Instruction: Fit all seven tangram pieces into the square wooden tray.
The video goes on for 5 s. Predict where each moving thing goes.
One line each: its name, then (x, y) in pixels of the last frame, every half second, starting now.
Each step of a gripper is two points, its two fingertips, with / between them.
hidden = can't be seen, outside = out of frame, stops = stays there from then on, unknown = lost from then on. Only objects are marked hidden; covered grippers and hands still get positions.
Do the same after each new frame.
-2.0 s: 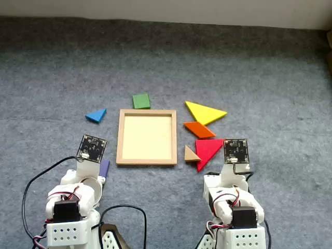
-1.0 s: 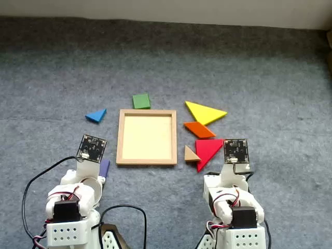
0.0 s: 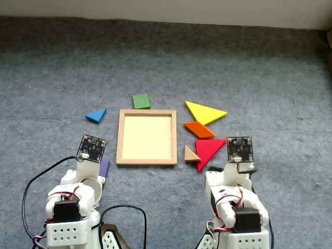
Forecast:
right gripper: (212, 168)/(216, 168) (221, 136)/(225, 135) (209, 141)/(214, 142) (201, 141)/(214, 147) (199, 141)/(215, 151) (200, 140)/(217, 151) (200, 140)/(217, 150) (200, 142)/(216, 151) (200, 142)/(215, 151) (200, 143)/(215, 153) (201, 144)/(215, 154)

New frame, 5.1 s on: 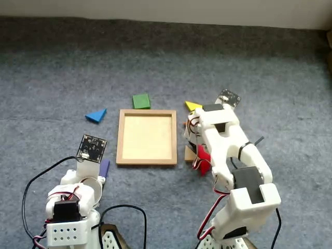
large red triangle: (209, 155) (199, 148) (189, 142) (181, 140) (173, 138) (165, 136) stops
large yellow triangle: (204, 113) (204, 113) (204, 113) (204, 113) (204, 113) (204, 113) (204, 113) (204, 113) hidden hidden (219, 121)
right gripper: (201, 145)/(215, 155) (190, 144)/(206, 148) (180, 142)/(196, 141) (171, 141)/(188, 139) (163, 140)/(181, 137) (156, 139)/(173, 135) (155, 139)/(173, 135) (161, 135)/(182, 131) (189, 123)/(207, 120) (197, 121)/(215, 117) (205, 120)/(223, 115)

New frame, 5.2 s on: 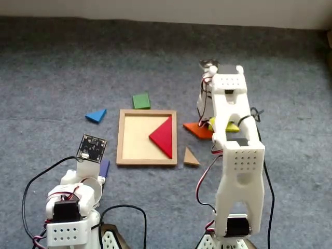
large yellow triangle: (219, 121) (219, 131) stops
right gripper: (209, 119)/(226, 114) (218, 131)/(230, 126) (223, 140)/(233, 134) (230, 153)/(242, 146) (234, 158)/(247, 153) (234, 154)/(248, 149) (234, 150)/(248, 146) (236, 149)/(250, 144) (235, 148)/(249, 144) stops

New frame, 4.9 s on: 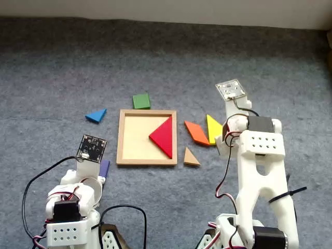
large yellow triangle: (218, 133) (218, 133) (218, 133) (218, 133) (218, 133) (218, 133) (218, 133) (218, 133) (219, 134) (219, 134) (223, 155)
right gripper: (232, 148)/(247, 143) (232, 148)/(247, 143) (232, 151)/(246, 145) (231, 154)/(246, 148) (231, 155)/(245, 149) (231, 155)/(245, 149) (227, 155)/(241, 149) (227, 156)/(240, 150) (220, 146)/(234, 140) (214, 135)/(227, 130) (222, 144)/(234, 140)

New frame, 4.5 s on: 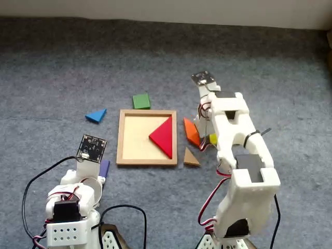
large yellow triangle: (219, 134) (223, 155) (225, 161) (225, 161) (225, 161) (225, 162) (225, 163) (225, 164) (227, 162) (231, 159) (232, 156)
right gripper: (214, 135)/(227, 130) (222, 144)/(234, 140) (220, 156)/(234, 150) (216, 165)/(233, 158) (215, 168)/(234, 161) (215, 170)/(235, 162) (215, 169)/(234, 162) (216, 168)/(232, 161) (220, 166)/(236, 160) (226, 164)/(241, 157) (222, 162)/(239, 155)

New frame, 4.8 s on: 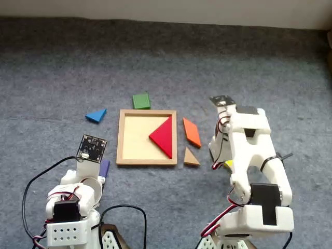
large yellow triangle: (233, 157) (230, 155) (227, 154) (226, 154) (226, 154) (226, 154) (226, 154) (226, 154) (227, 153) hidden hidden
right gripper: (224, 162)/(240, 155) (219, 160)/(237, 154) (214, 158)/(234, 153) (214, 158)/(234, 153) (213, 158)/(234, 153) (213, 157)/(233, 153) (213, 157)/(233, 153) (213, 156)/(233, 153) (214, 154)/(234, 153) (210, 152)/(227, 146) (206, 149)/(220, 139)

